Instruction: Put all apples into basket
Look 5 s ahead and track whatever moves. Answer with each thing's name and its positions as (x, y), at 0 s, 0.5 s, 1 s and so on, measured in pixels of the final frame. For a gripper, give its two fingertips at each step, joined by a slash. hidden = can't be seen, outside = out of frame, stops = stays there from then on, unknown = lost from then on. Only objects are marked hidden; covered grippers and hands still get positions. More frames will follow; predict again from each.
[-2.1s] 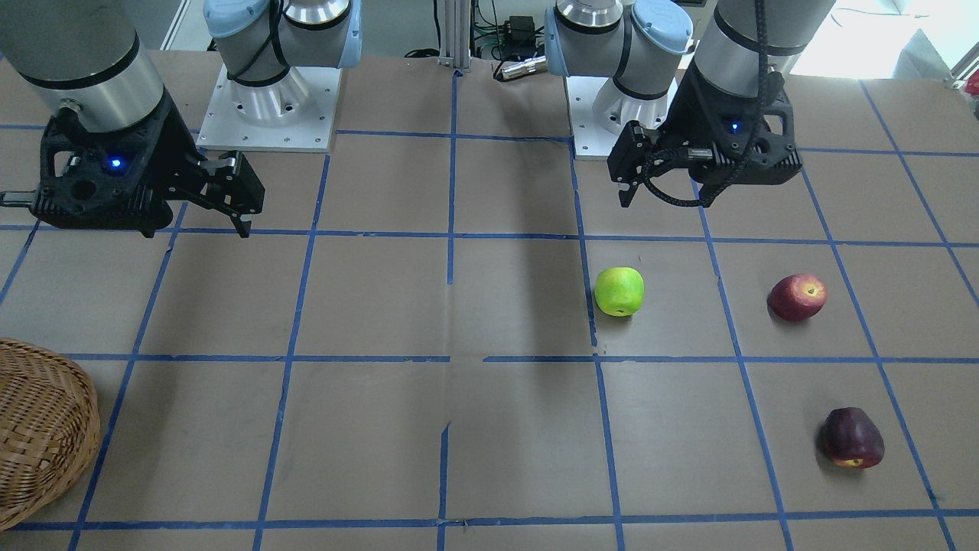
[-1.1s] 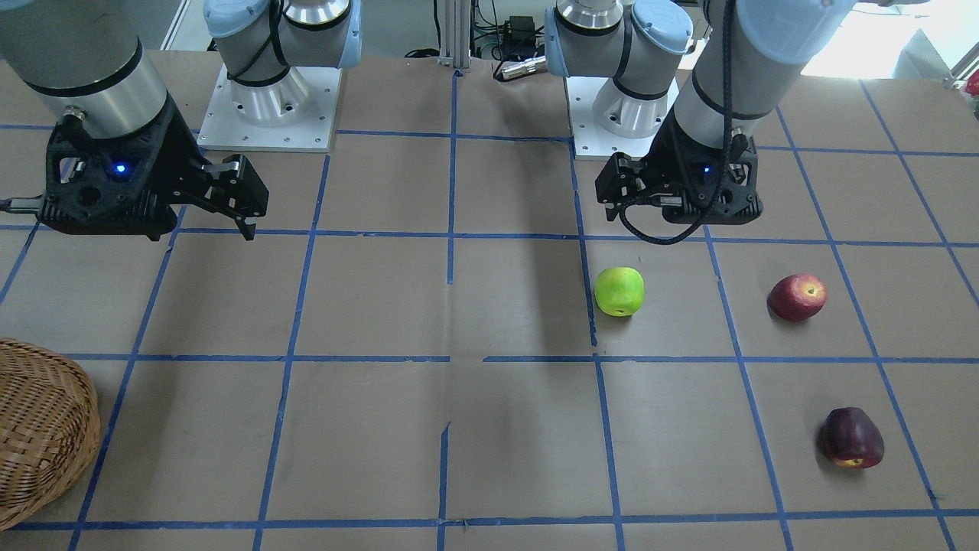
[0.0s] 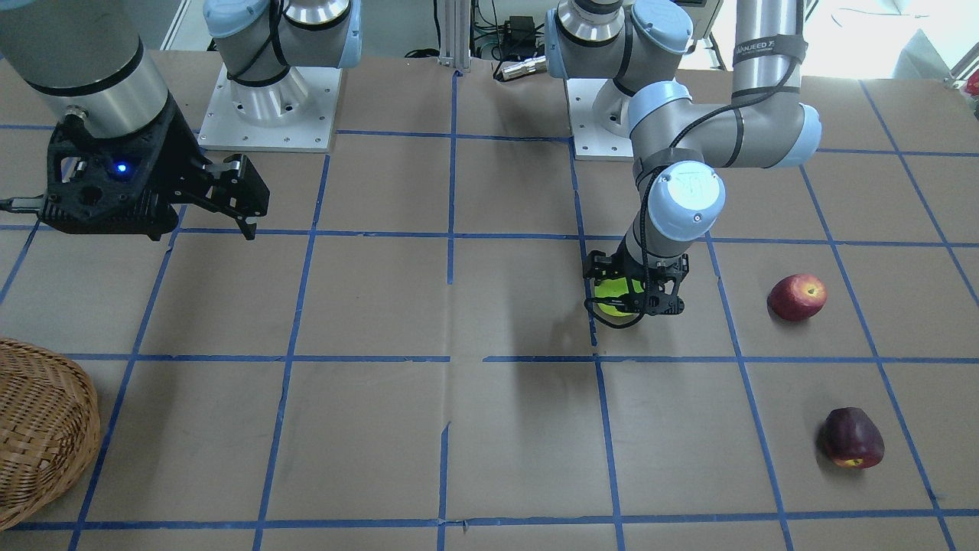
green apple: (620, 291) (619, 293) (596, 302) (531, 328) (466, 353) (459, 353) (460, 352) (460, 352) (440, 354) (358, 362) (276, 370)
robot's left gripper: (649, 284)/(597, 282) (639, 292)/(589, 290) (633, 310)/(587, 310) (547, 336)/(498, 343) (481, 354)/(433, 362) (481, 346)/(428, 356) (583, 330)/(526, 344) (745, 282)/(683, 285) (833, 288)/(773, 278) (838, 299)/(785, 287) (813, 303)/(764, 290)
robot's right gripper: (249, 234)/(163, 234) (250, 234)/(163, 234) (249, 235)/(163, 236) (246, 235)/(160, 236) (242, 237)/(156, 238) (246, 237)/(162, 238) (274, 246)/(194, 250) (405, 319)/(335, 320) (484, 357)/(425, 356) (482, 356)/(431, 355) (442, 358)/(390, 359)

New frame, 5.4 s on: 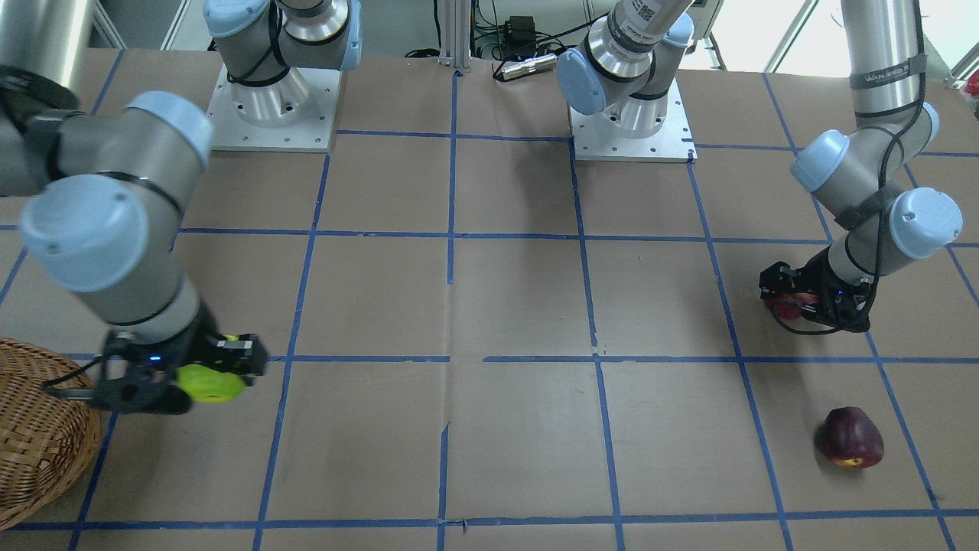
red apple: (797, 297) (715, 318) (632, 339) (550, 360) (516, 355) (484, 349) (467, 346) (467, 346) (438, 354) (383, 368) (328, 382)
robot's left gripper: (810, 308)/(762, 295) (799, 313)/(758, 307) (716, 330)/(673, 338) (566, 361)/(526, 376) (471, 350)/(430, 359) (530, 340)/(478, 355) (686, 361)/(630, 371) (837, 410)/(772, 406) (905, 445)/(840, 434) (891, 447)/(831, 438) (878, 447)/(822, 438)
robot's right gripper: (244, 379)/(182, 377) outside outside outside (16, 387)/outside (139, 373)/(58, 381) (324, 362)/(254, 364) (459, 363)/(400, 361) (489, 363)/(433, 359) (490, 359)/(442, 356) (391, 381)/(338, 383)

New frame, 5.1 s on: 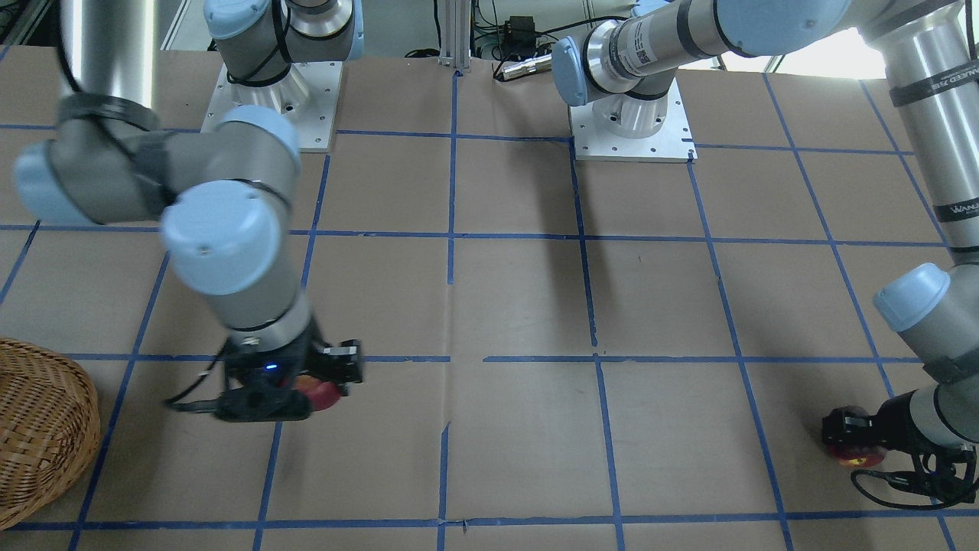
red apple: (315, 386) hidden hidden hidden (2, 462) stops
dark purple apple: (851, 438) (743, 407) (637, 377) (549, 361) (462, 345) (448, 343) (448, 343) (448, 343) (413, 346) (274, 359) (135, 373)
robot's left gripper: (874, 444)/(823, 435) (820, 408)/(776, 407) (655, 379)/(611, 388) (493, 356)/(450, 366) (484, 334)/(430, 344) (544, 259)/(483, 268) (634, 190)/(567, 187) (672, 201)/(602, 200) (683, 200)/(612, 200) stops
robot's right gripper: (328, 392)/(271, 395) (45, 415)/outside outside outside outside (204, 393)/(131, 389) (414, 356)/(351, 351) (471, 328)/(416, 324) (478, 346)/(424, 343) (448, 351)/(403, 347) (263, 382)/(207, 378)

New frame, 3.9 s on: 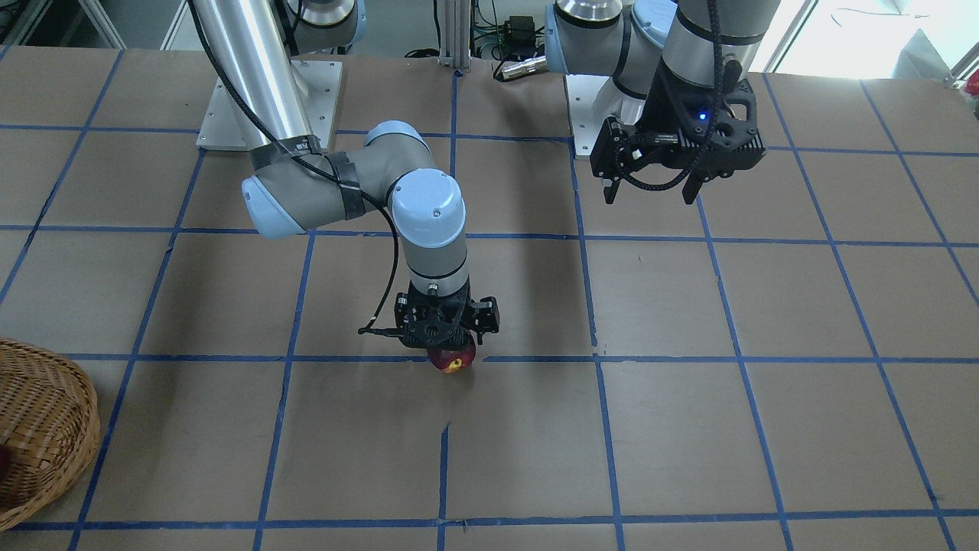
dark purple apple: (448, 343) (309, 356) (170, 369) (50, 396) (4, 457) (12, 469) (18, 478) stops
robot's right gripper: (478, 340)/(425, 337) (456, 354)/(411, 351) (333, 371)/(280, 367) (69, 401)/(6, 403) (18, 436)/outside (15, 435)/outside (174, 335)/(93, 331) (306, 229)/(224, 222) (271, 240)/(188, 230) (249, 242)/(166, 231) (254, 242)/(173, 232)

